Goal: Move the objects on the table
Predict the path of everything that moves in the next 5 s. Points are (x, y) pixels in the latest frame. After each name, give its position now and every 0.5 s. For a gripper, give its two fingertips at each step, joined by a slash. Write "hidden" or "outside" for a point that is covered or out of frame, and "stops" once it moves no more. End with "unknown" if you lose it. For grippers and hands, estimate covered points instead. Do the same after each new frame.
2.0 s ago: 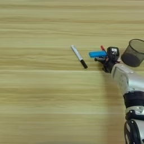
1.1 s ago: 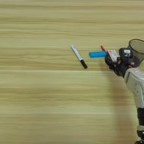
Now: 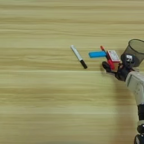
red and black marker: (108, 58) (108, 58) (108, 58) (105, 57) (102, 56) (104, 50) (95, 52) (86, 54) (83, 55) (82, 56) (83, 56)
blue rectangular eraser: (98, 54) (98, 54) (98, 54) (95, 54) (92, 54) stops
black two-finger gripper: (104, 63)/(125, 57) (101, 64)/(122, 58) (105, 64)/(116, 62) (105, 66)/(110, 65) (103, 66)/(107, 64) (105, 61)/(109, 59) (96, 63)/(100, 61) (88, 64)/(92, 62) (86, 65)/(90, 63) (83, 65)/(90, 63) (87, 64)/(99, 61)

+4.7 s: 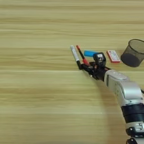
small red and white box: (113, 56) (113, 56) (113, 56) (113, 56) (113, 56) (113, 56) (113, 56) (112, 56) (110, 55) (107, 54) (99, 53)
black two-finger gripper: (82, 65)/(91, 63) (90, 62)/(104, 59) (98, 60)/(116, 56) (103, 58)/(123, 54) (104, 58)/(121, 55) (105, 57)/(120, 56) (107, 57)/(119, 56) (108, 58)/(118, 57) (107, 57)/(117, 56) (103, 57)/(113, 56) (96, 56)/(105, 55)

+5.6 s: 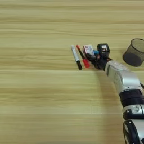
small red and white box: (89, 52) (89, 54) (89, 54) (89, 54) (89, 54) (89, 54) (90, 53) (90, 53) (92, 52) (102, 50) (111, 55)
black two-finger gripper: (87, 55)/(96, 54) (87, 54)/(102, 52) (85, 52)/(106, 49) (82, 54)/(103, 49) (83, 55)/(103, 50) (83, 54)/(100, 50) (85, 54)/(97, 51) (86, 54)/(95, 52) (88, 53)/(97, 51) (98, 51)/(108, 50) (106, 55)/(117, 54)

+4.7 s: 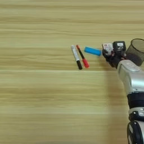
blue rectangular eraser: (93, 51) (93, 51) (93, 51) (93, 51) (93, 51) (93, 51) (92, 51) (91, 52) (89, 52) (90, 52) (91, 51)
small red and white box: (108, 50) (113, 59) (113, 59) (113, 59) (113, 59) hidden hidden hidden hidden hidden hidden
black two-finger gripper: (104, 51)/(114, 50) (108, 58)/(118, 57) (107, 59)/(118, 57) (103, 53)/(122, 50) (93, 47)/(113, 43) (90, 47)/(109, 42) (89, 47)/(108, 40) (87, 48)/(105, 38) (86, 51)/(102, 39) (86, 55)/(102, 41) (87, 58)/(104, 45)

